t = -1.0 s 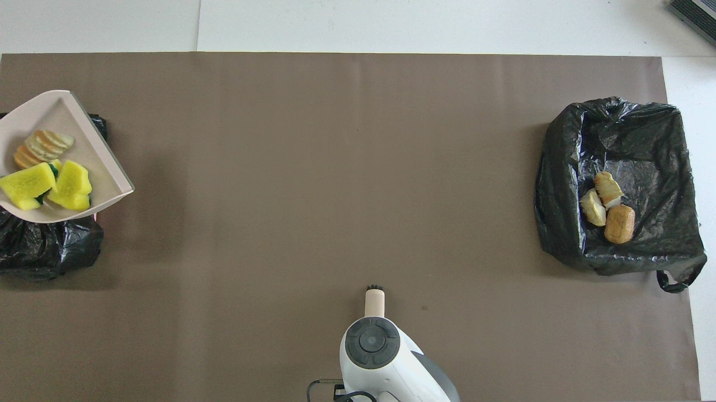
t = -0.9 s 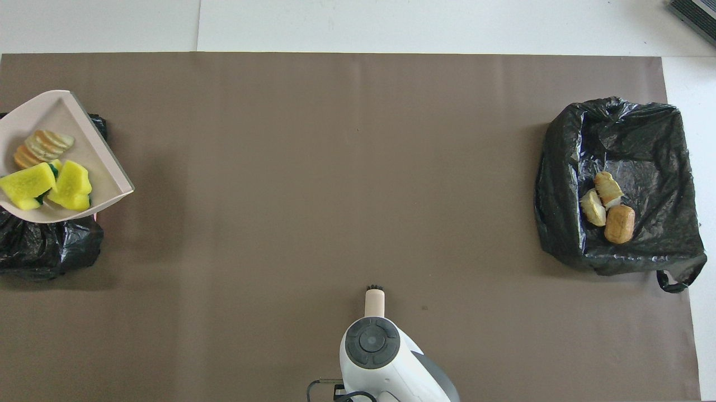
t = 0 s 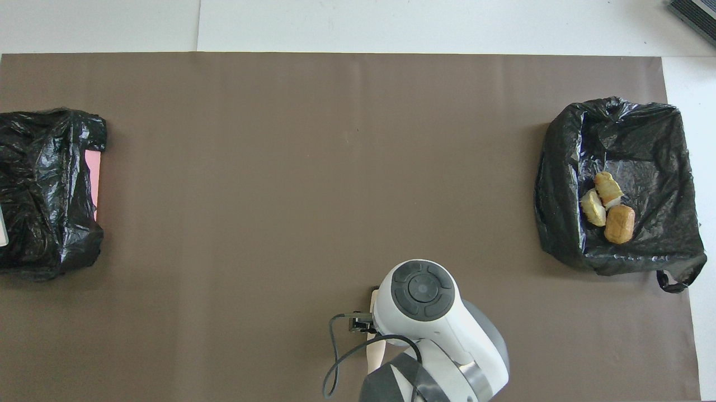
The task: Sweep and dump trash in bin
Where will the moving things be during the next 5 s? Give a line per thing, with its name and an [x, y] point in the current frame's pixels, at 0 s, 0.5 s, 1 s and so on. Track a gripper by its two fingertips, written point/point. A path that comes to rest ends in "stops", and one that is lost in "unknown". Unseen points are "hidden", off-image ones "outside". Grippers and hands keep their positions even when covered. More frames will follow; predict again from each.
beige dustpan: [1, 227] hidden hidden hidden [32, 193] [159, 147] [276, 127] [332, 137] [369, 149] stops
robot's left gripper: outside outside outside outside outside [103, 189]/[88, 178] [278, 186]/[262, 181] [353, 189]/[338, 188] [372, 195]/[358, 194] [377, 192]/[345, 191] [333, 154]/[285, 149]
robot's right gripper: [415, 324]/[370, 322] [470, 241]/[420, 242] [529, 197]/[473, 198] [579, 188]/[517, 186] [711, 185]/[641, 182] [715, 199]/[650, 197] outside/[655, 216] stops

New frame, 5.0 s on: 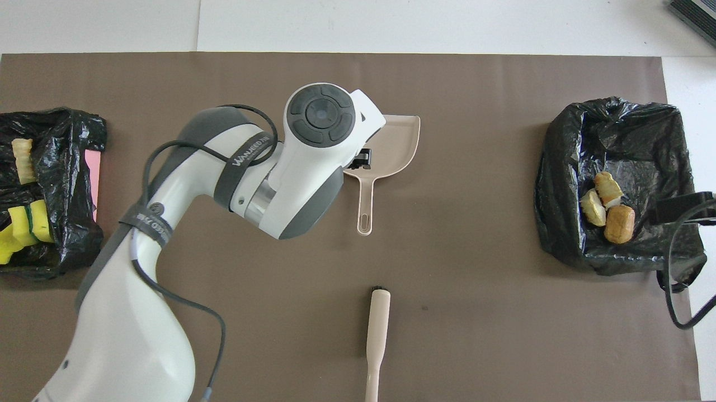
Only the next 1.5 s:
robot's left gripper: [332, 154]/[284, 149] [206, 162]/[142, 149] [119, 193]/[49, 181] [94, 191]/[24, 184]

